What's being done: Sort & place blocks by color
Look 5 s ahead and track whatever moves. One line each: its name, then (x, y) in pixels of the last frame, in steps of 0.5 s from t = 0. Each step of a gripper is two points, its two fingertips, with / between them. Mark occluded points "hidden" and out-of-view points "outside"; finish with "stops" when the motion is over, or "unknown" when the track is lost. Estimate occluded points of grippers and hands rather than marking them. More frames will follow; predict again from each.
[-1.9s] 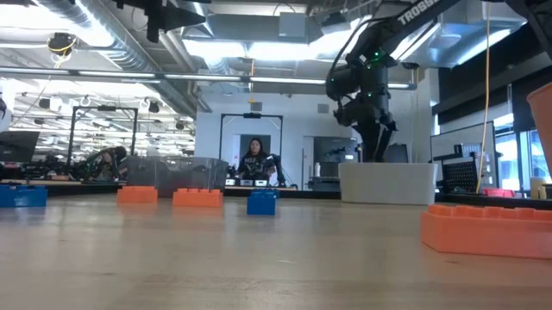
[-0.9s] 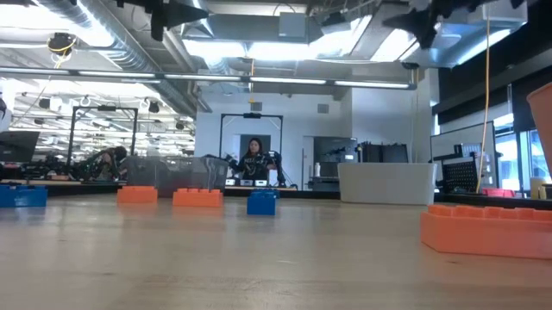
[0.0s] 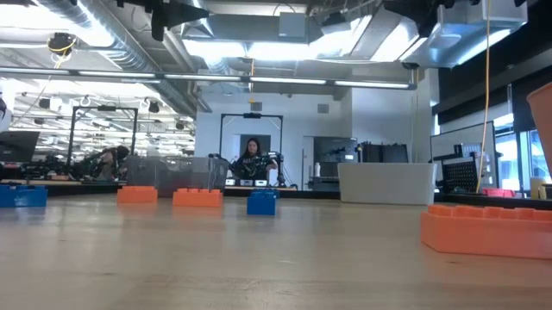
orange toy brick: (137, 195) (137, 195) (137, 195) (137, 192) (135, 193) (129, 189) (200, 7) (216, 18) (251, 57) (280, 88) (292, 84)
robot's left gripper: (209, 13)/outside (179, 93)/(191, 80) (132, 165)/(152, 162) (135, 183)/(156, 179) (134, 198)/(156, 196) (137, 191)/(149, 189) (211, 10)/outside (226, 23)/(228, 11) (273, 87)/(274, 83) (291, 90)/(293, 87) (292, 90)/(294, 87)
robot's right gripper: outside/(385, 6) outside/(385, 6) outside/(385, 9) outside/(385, 10) outside/(385, 10) outside/(385, 10) outside/(384, 12) outside/(373, 25) (316, 54)/(324, 86) (286, 72)/(297, 104) (286, 78)/(290, 90)

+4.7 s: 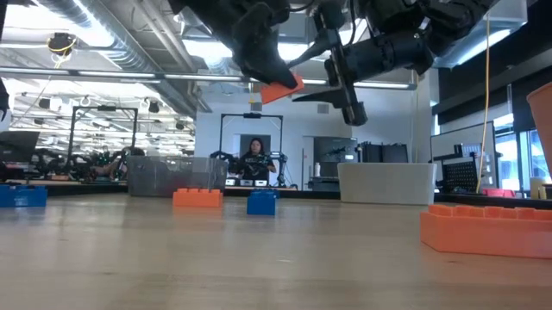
orange toy brick: (281, 88) (299, 82) (317, 77) (335, 1) (335, 1) hidden hidden hidden hidden hidden hidden
robot's left gripper: (292, 89)/(294, 86) (291, 92)/(295, 84) (258, 10)/outside outside outside outside outside outside stops
robot's right gripper: (284, 69)/(293, 99) (287, 78)/(290, 90) (321, 63)/(323, 74) outside outside outside outside outside outside outside outside

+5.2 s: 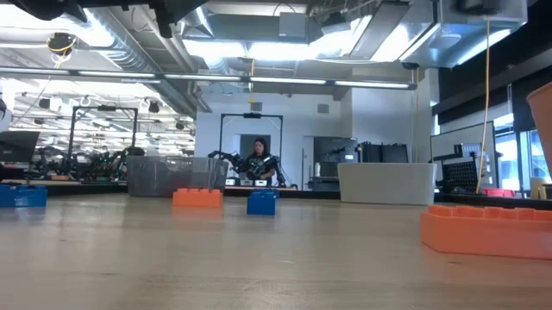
blue toy brick: (21, 196) (21, 196) (21, 196) (21, 196) (21, 196) (21, 197) (52, 172) (128, 108) (204, 44) (250, 6) hidden
robot's left gripper: outside outside (211, 36)/(216, 8) (78, 124)/(93, 119) (17, 182)/(27, 183) (13, 199)/(14, 204) (55, 181)/(56, 180) (240, 21)/(243, 12) (256, 7)/outside (255, 3)/outside (255, 3)/outside
robot's right gripper: outside (369, 23)/(370, 37) (368, 18)/(368, 31) (368, 21)/(369, 34) (368, 21)/(369, 35) (365, 27)/(366, 40) (365, 28)/(365, 41) (362, 23)/(363, 37) outside/(365, 0) outside outside

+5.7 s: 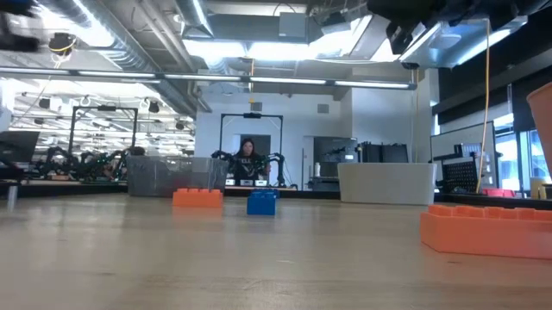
clear plastic bin: hidden hidden hidden hidden hidden hidden hidden (10, 161) (10, 161) (17, 161) (34, 161)
robot's left gripper: outside outside outside outside outside outside outside outside (10, 141)/outside (24, 175)/outside (99, 130)/(67, 104)
robot's right gripper: (368, 7)/(368, 7) (368, 10)/(368, 10) (369, 12)/(369, 12) (370, 15)/(370, 15) (370, 17)/(370, 17) (370, 16)/(370, 17) (370, 16)/(370, 16) (369, 18)/(369, 18) (369, 18)/(369, 18) (369, 18)/(369, 18) (362, 8)/(362, 8)

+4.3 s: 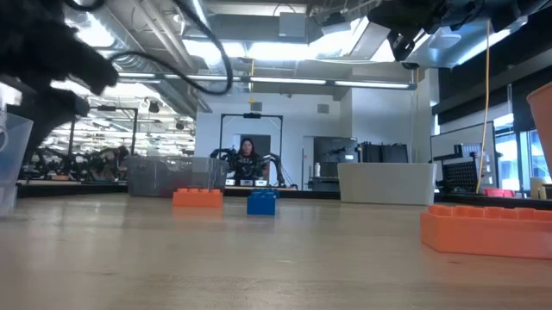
blue toy brick: hidden hidden (50, 86) (38, 84) (44, 81) (28, 73) (10, 202) stops
clear plastic bin: (10, 161) (28, 161) (41, 161) stops
robot's left gripper: (13, 168)/outside (64, 149)/(15, 127) (87, 112)/(48, 80) (59, 111)/(15, 81) (91, 106)/(52, 78) (69, 103)/(21, 67) (55, 99)/outside (88, 60)/(52, 4) (193, 43)/outside (222, 46)/outside (222, 44)/outside
robot's right gripper: (369, 18)/(369, 18) (369, 18)/(369, 18) (329, 6)/(329, 6) (213, 16)/(213, 16) (103, 24)/(103, 24) (51, 29)/(51, 29) (47, 23)/(47, 23) (195, 70)/(195, 70) (317, 59)/(317, 59) (355, 6)/(355, 6) outside

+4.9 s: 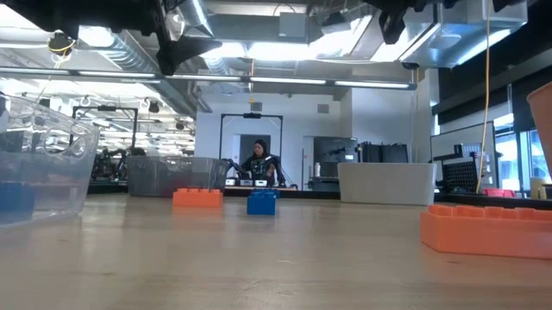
blue toy brick: (261, 203) (261, 203) (261, 203) (261, 203) (261, 203) (261, 203) (261, 203) (261, 203) (294, 190) (334, 173) (374, 156)
robot's left gripper: (222, 44)/outside (220, 43)/outside (195, 49)/(195, 48) (193, 49)/(193, 49) (194, 50)/(194, 50) (195, 50)/(195, 50) (195, 50)/(195, 50) (195, 52)/(195, 52) (195, 53)/(195, 53) (196, 52)/(196, 52) (210, 50)/(210, 50)
robot's right gripper: outside (300, 22)/(302, 35) (280, 112)/(295, 124) (259, 146)/(284, 162) (247, 139)/(280, 161) (255, 146)/(288, 167) (252, 153)/(286, 164) (245, 171)/(280, 180) (244, 197)/(282, 204) (317, 197)/(333, 193) (391, 173)/(400, 177)

